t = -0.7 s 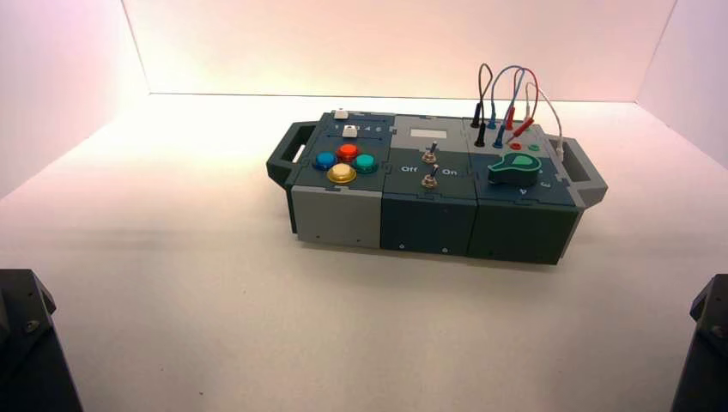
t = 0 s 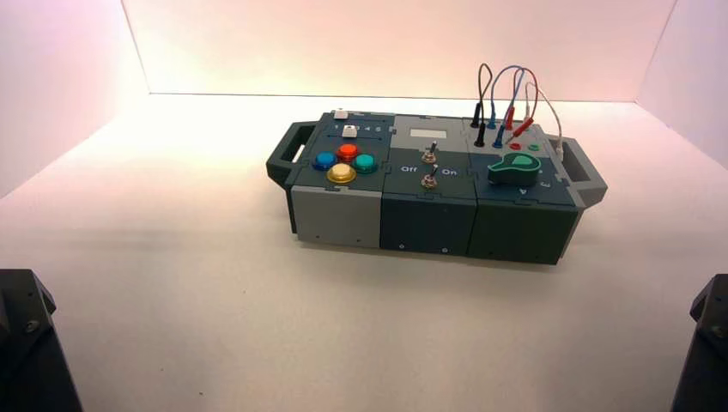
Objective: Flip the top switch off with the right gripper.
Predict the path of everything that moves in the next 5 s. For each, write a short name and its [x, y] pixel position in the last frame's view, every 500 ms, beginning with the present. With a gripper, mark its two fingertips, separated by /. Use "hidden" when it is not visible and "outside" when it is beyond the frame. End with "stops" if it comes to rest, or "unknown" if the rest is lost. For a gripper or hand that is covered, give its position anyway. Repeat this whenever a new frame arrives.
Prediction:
robot's left gripper: outside outside outside [217, 27]/[217, 27] [258, 75]/[259, 75] [291, 121]/[292, 121] [300, 127]/[300, 127] [305, 138]/[305, 138] stops
robot's right gripper: outside outside outside [613, 18]/[613, 18] [562, 51]/[563, 52] [518, 76]/[518, 76] [508, 92]/[509, 92] [498, 116]/[499, 116] [456, 146]/[457, 146] [444, 143]/[444, 143] [439, 143]/[439, 143]

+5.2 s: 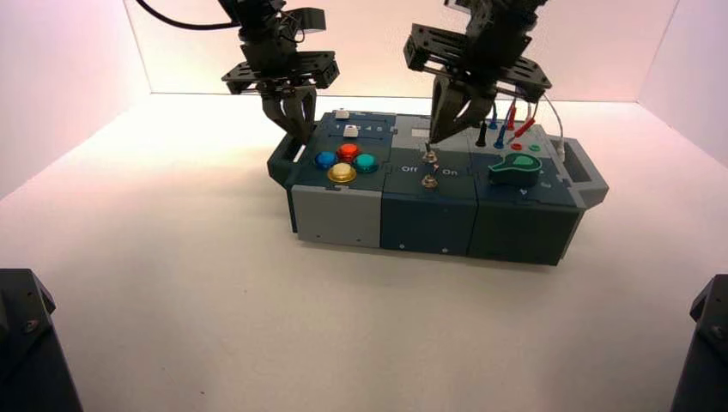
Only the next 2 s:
robot's left gripper: [306, 143]/[306, 143] [306, 143]/[306, 143] [304, 137]/[304, 137] [294, 107]/[294, 107] [286, 72]/[286, 72]
robot's right gripper: [431, 139]/[432, 139] [420, 136]/[420, 136] [429, 119]/[429, 119] [447, 120]/[447, 120] [457, 90]/[458, 90]

